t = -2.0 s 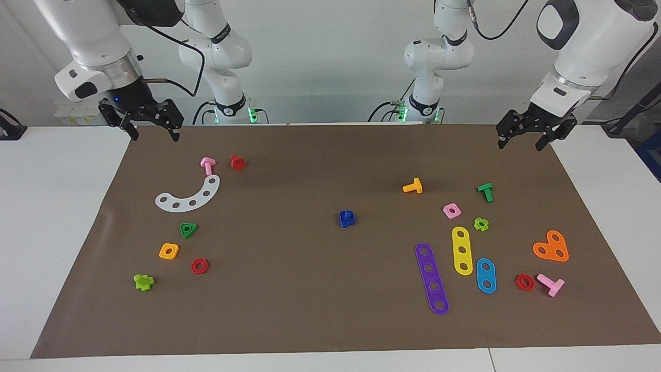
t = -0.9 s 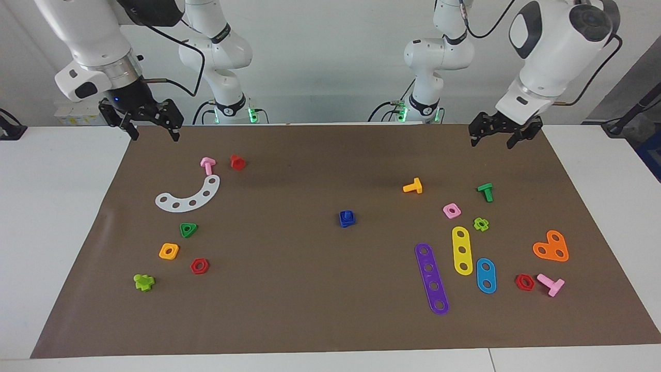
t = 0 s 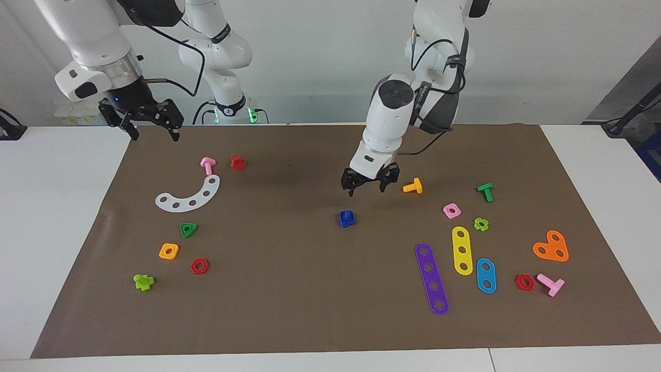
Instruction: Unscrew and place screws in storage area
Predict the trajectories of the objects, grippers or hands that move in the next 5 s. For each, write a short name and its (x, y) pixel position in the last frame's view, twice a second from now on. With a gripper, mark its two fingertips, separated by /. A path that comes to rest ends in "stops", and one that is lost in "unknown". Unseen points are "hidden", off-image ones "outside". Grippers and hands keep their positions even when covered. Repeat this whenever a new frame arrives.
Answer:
blue square nut: (346, 217) (346, 217) (346, 217) (346, 217) (348, 217) (348, 217) (349, 216) (348, 216) (348, 212) (367, 218) (395, 227)
robot's left gripper: (355, 192)/(383, 188) (337, 210)/(363, 207) (334, 214)/(359, 211) (336, 217)/(359, 214) (337, 219)/(359, 217) (338, 219)/(357, 217) (340, 219)/(355, 218) (340, 219)/(353, 218) (340, 213)/(354, 211) (358, 219)/(373, 217) (398, 227)/(413, 226)

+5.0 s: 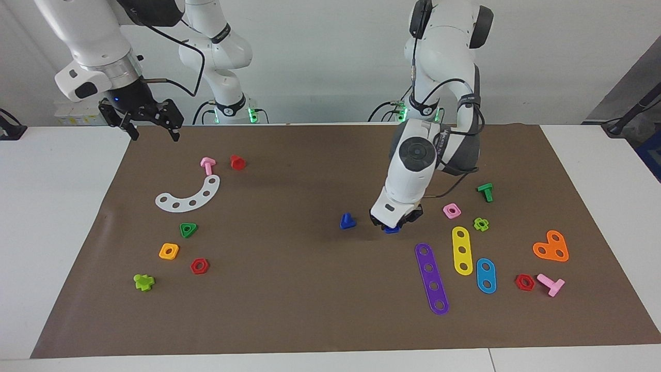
blue square nut: (391, 227) (421, 221) stops
blue triangle-head screw: (347, 221) (347, 221) (347, 221) (347, 221) (347, 221) (347, 221) (347, 221) (347, 221) (347, 221) (322, 217) (245, 216)
robot's left gripper: (395, 227)/(410, 226) (413, 219)/(427, 221) (419, 214)/(445, 217) (460, 194)/(492, 196) (492, 157)/(526, 159) (492, 140)/(525, 142) (492, 137)/(525, 138) (500, 136)/(533, 136) (511, 137)/(546, 136) (511, 144)/(545, 144) (505, 146)/(539, 146)
robot's right gripper: (137, 137)/(175, 138) (144, 139)/(182, 139) (241, 171)/(275, 172) (311, 200)/(342, 201) (339, 221)/(367, 220) (339, 222)/(358, 221) (339, 220)/(353, 220) (341, 221)/(354, 220) (343, 221)/(349, 221) (334, 217)/(340, 218) (241, 212)/(247, 213)

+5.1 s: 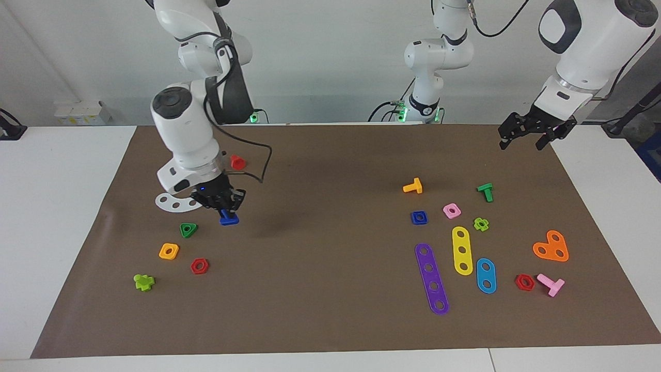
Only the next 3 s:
blue triangle-head screw: (228, 217) (206, 225) stops
robot's right gripper: (225, 215)/(231, 215) (204, 223)/(210, 224) (204, 225)/(214, 226) (174, 211)/(204, 213) (146, 158)/(181, 160) (138, 140)/(175, 142) (136, 138)/(174, 139)

